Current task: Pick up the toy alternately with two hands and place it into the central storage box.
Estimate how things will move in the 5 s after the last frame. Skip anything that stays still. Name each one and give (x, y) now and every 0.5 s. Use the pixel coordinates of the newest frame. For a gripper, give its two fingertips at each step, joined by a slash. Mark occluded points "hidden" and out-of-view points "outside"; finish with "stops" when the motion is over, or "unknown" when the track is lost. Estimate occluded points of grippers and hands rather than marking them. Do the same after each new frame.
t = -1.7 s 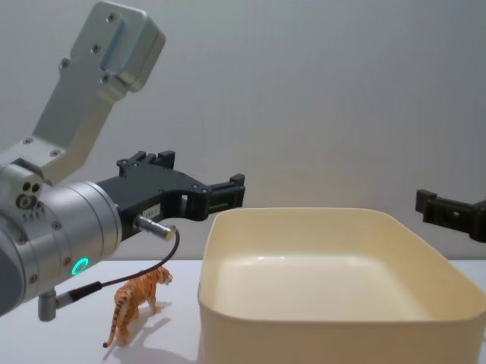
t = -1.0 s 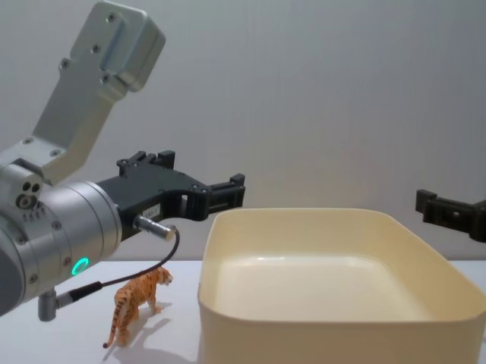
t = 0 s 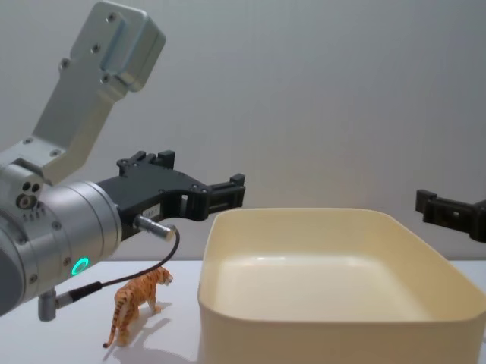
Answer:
black toy bear: hidden hidden hidden hidden hidden hidden hidden hidden (484, 260) (480, 196) (442, 162)
right gripper: (420, 202)/(484, 182) (438, 206)/(484, 186) (455, 210)/(484, 191) (469, 213)/(484, 194) outside outside outside outside outside outside (429, 174)/(449, 167)

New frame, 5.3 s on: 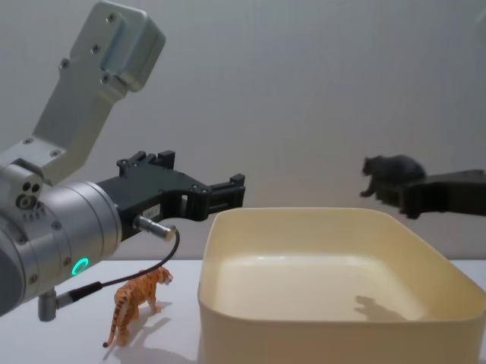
black toy bear: (395, 180) (376, 313) stops
yellow toy lioness: hidden hidden hidden hidden hidden hidden hidden hidden (484, 253) (455, 257) (405, 263)
right gripper: (379, 193)/(399, 185) (333, 206)/(382, 193) (390, 198)/(454, 186) outside outside outside outside outside outside outside outside

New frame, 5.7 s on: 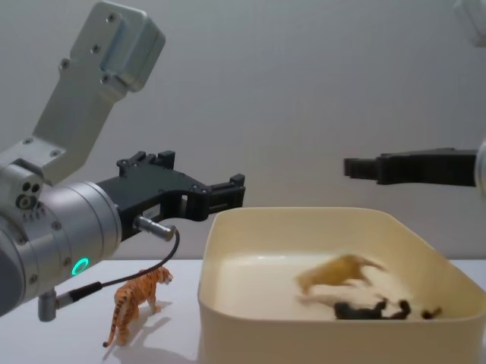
orange striped toy tiger: (138, 297) (138, 297) (138, 297) (138, 297) (138, 297) (138, 297) (138, 297) (138, 297) (139, 296) (136, 289) (138, 250)
yellow toy lioness: (336, 273) (319, 279) (303, 284) stops
left gripper: (168, 160)/(239, 187) (168, 160)/(239, 187) (168, 160)/(239, 187) (150, 169)/(223, 194) (120, 199)/(194, 220) (112, 238)/(182, 254) (110, 267)/(176, 278) (108, 280)/(168, 290) (115, 290)/(159, 297) (127, 288)/(150, 294) (132, 250)/(152, 254)
right gripper: (347, 168)/(384, 162) (361, 163)/(408, 157) (375, 158)/(431, 152) (399, 152)/(456, 148) (407, 151)/(465, 147) stops

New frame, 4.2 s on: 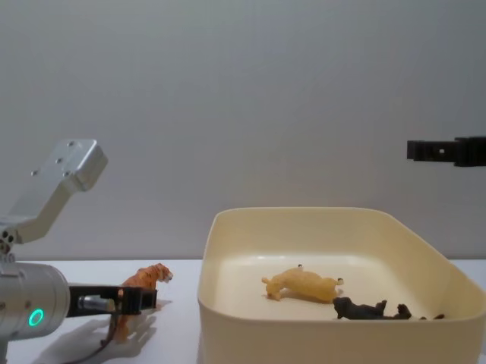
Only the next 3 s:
orange striped toy tiger: (139, 294) (134, 286) (140, 225) (185, 187) (234, 187) (249, 254) (258, 293)
left gripper: (124, 291)/(153, 298) (129, 286)/(148, 291) (134, 225)/(154, 230) (180, 188)/(198, 193) (230, 174)/(249, 182) (247, 172)/(279, 188) (257, 171)/(298, 192)

